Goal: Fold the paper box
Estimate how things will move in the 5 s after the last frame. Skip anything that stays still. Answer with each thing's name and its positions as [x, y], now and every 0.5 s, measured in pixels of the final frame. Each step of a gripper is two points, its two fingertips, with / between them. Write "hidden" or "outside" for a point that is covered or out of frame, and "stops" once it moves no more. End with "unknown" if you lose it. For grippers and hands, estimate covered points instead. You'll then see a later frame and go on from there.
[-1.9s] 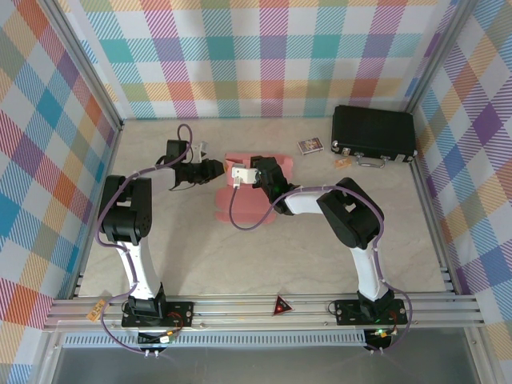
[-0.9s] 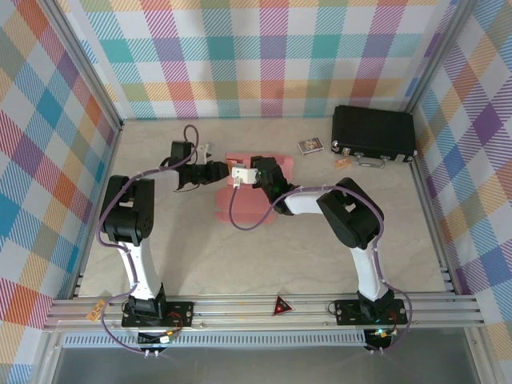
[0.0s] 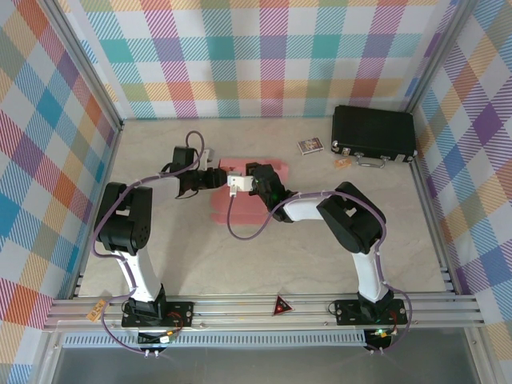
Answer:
robot's left gripper: [219, 179]/[227, 178] [220, 178]/[226, 178] [221, 177]/[225, 177] [222, 176]/[223, 176] [214, 182]/[215, 182] [215, 180]/[215, 180] [217, 178]/[217, 178] stops
robot's right gripper: [248, 167]/[248, 166] [247, 167]/[247, 167] [247, 168]/[247, 168] [246, 168]/[246, 167] [245, 173]/[251, 156] [286, 156]/[298, 145] [285, 169]/[294, 160] [276, 176]/[282, 168] [269, 179]/[273, 173] [265, 185]/[268, 178] [262, 181]/[265, 175]

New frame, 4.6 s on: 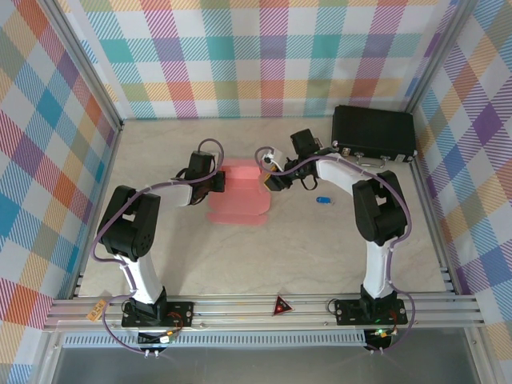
pink paper box: [239, 190] [240, 190] [242, 189] [244, 188] [246, 187] [249, 186] [249, 185] [247, 187] [245, 188] [244, 187] [245, 182]
robot's right gripper: [264, 185]/[267, 179] [262, 178]/[265, 173] [259, 176]/[264, 170] [257, 174]/[263, 167] [259, 170]/[263, 167] [259, 162]/[261, 161] [258, 158]/[260, 158] [258, 164]/[261, 162] [255, 174]/[264, 168] [257, 180]/[273, 169] [265, 175]/[285, 165]

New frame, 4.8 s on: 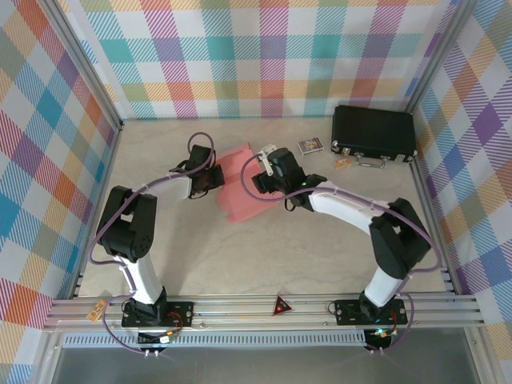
pink paper box: [246, 182] [244, 182] [242, 182] [245, 182] [243, 184] [241, 187] [239, 188] [239, 188] [236, 184] [235, 179] [238, 174]
robot's left gripper: [217, 179]/[218, 179] [216, 195]/[216, 194] [229, 208]/[229, 208] [236, 214]/[236, 208] [231, 223]/[230, 196] [191, 194]/[206, 171] [190, 197]/[195, 195] [205, 204]/[205, 204] [219, 216]/[219, 216] [215, 206]/[220, 203] [193, 178]/[207, 172]
robot's right gripper: [258, 177]/[277, 165] [278, 178]/[299, 172] [280, 180]/[300, 178] [279, 180]/[299, 178] [280, 181]/[300, 179] [280, 186]/[298, 184] [282, 207]/[294, 206] [270, 206]/[279, 206] [261, 189]/[270, 188] [274, 179]/[285, 178] [273, 200]/[283, 202]

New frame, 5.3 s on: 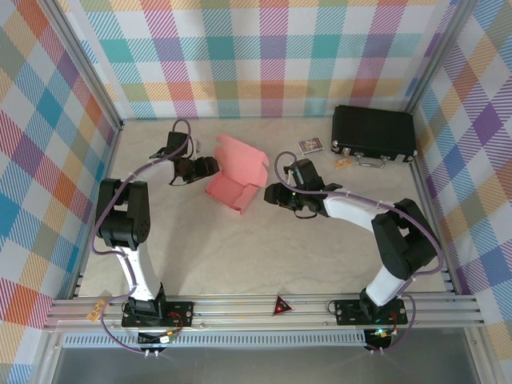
pink paper box: [238, 174] [237, 174] [242, 178] [242, 178] [242, 178] [244, 178] [245, 176] [247, 174] stops
robot's left gripper: [202, 175]/[216, 169] [210, 189]/[219, 184] [217, 199]/[226, 193] [217, 197]/[224, 193] [220, 197]/[226, 193] [224, 200]/[229, 197] [228, 202]/[232, 200] [229, 201]/[232, 198] stops
robot's right gripper: [266, 196]/[276, 200] [262, 187]/[273, 191] [266, 187]/[278, 190] [266, 189]/[275, 191] [262, 187]/[270, 190] [262, 190]/[269, 191] [268, 192]/[271, 192] [270, 192]/[271, 191] [271, 192]/[272, 191] [272, 192]/[273, 192] [270, 195]/[276, 194]

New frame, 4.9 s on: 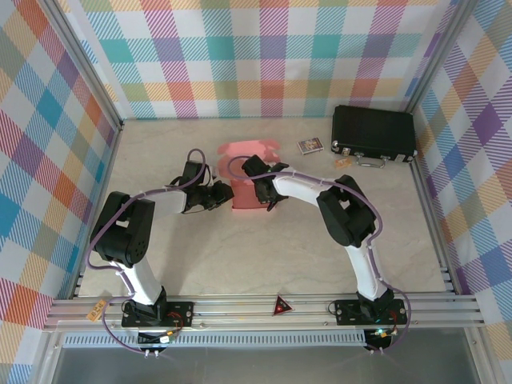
robot's right gripper: [270, 195]/[275, 194] [269, 190]/[278, 190] [269, 195]/[280, 194] [267, 193]/[279, 192] [273, 197]/[282, 196] [274, 200]/[283, 199] [272, 203]/[281, 202] [273, 203]/[280, 202] [276, 206]/[282, 206] stops

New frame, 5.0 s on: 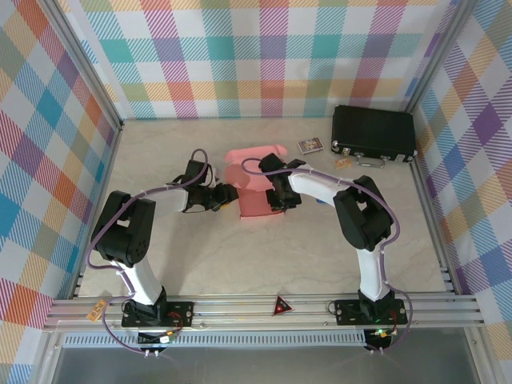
robot's right gripper: [277, 208]/[285, 206] [279, 203]/[284, 202] [280, 204]/[285, 203] [282, 206]/[284, 205] [286, 205]/[288, 205] [288, 205]/[290, 205] [285, 200]/[293, 199] [283, 194]/[291, 194] stops

